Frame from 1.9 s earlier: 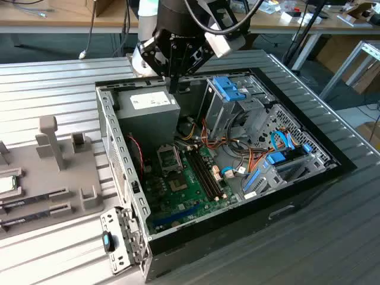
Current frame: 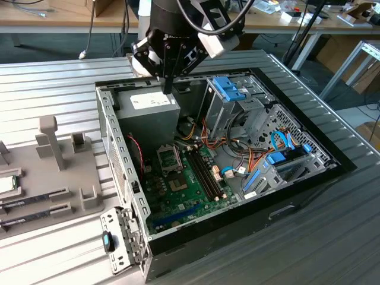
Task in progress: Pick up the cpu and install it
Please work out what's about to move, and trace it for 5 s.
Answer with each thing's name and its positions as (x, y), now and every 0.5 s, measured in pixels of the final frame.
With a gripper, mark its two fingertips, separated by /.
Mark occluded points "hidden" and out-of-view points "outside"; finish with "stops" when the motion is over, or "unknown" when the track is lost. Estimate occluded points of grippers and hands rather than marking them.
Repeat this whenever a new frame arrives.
gripper: (166, 90)/(166, 90) (165, 90)/(165, 90) (164, 90)/(164, 90) (163, 90)/(163, 90) (161, 91)/(161, 91) (160, 91)/(160, 91) (159, 91)/(159, 91) (158, 91)/(157, 91) (157, 91)/(156, 91) stops

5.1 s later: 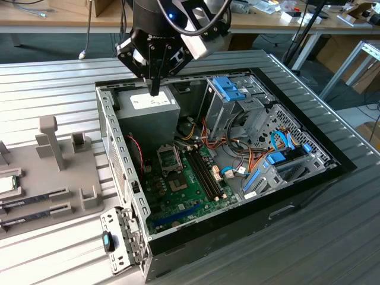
gripper: (154, 91)/(154, 91) (153, 92)/(152, 92) (151, 92)/(151, 92) (150, 92)/(149, 92) (148, 92)/(147, 92) (145, 93)/(144, 93) (142, 93)/(142, 93) (140, 93)/(140, 93) (137, 93)/(137, 94) (135, 94)/(135, 94) (133, 94)/(132, 94)

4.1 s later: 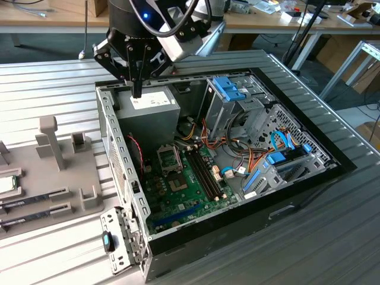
gripper: (137, 94)/(137, 94) (135, 94)/(134, 94) (132, 94)/(132, 94) (129, 95)/(128, 95) (127, 95)/(126, 95) (125, 95)/(125, 95) (122, 95)/(122, 95) (121, 96)/(120, 96) (118, 96)/(118, 96) stops

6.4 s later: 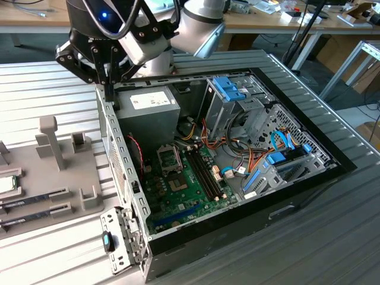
gripper: (110, 97)/(109, 97) (108, 97)/(108, 97) (106, 97)/(106, 97) (105, 98)/(104, 98) (103, 98)/(102, 98) (100, 98)/(100, 98) (99, 98)/(98, 98) (95, 99)/(95, 99) (93, 99)/(93, 99) (91, 99)/(91, 99) (88, 100)/(87, 100)

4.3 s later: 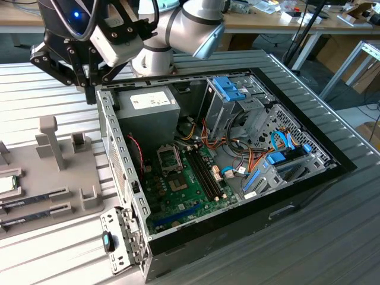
gripper: (92, 99)/(91, 99) (90, 99)/(89, 99) (85, 100)/(85, 100) (82, 100)/(82, 100) (79, 101)/(78, 101) (76, 101)/(75, 101) (73, 102)/(73, 102) (70, 102)/(70, 102) (67, 102)/(67, 102) (64, 103)/(64, 103) (60, 103)/(60, 103)

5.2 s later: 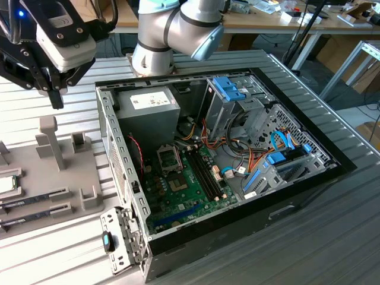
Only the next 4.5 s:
gripper: (59, 103)/(59, 103) (55, 104)/(54, 104) (51, 104)/(50, 104) (46, 105)/(46, 105) (42, 105)/(42, 105) (37, 106)/(37, 106) (34, 106)/(33, 106) (30, 107)/(30, 107) (27, 107)/(26, 107) (22, 108)/(22, 108)

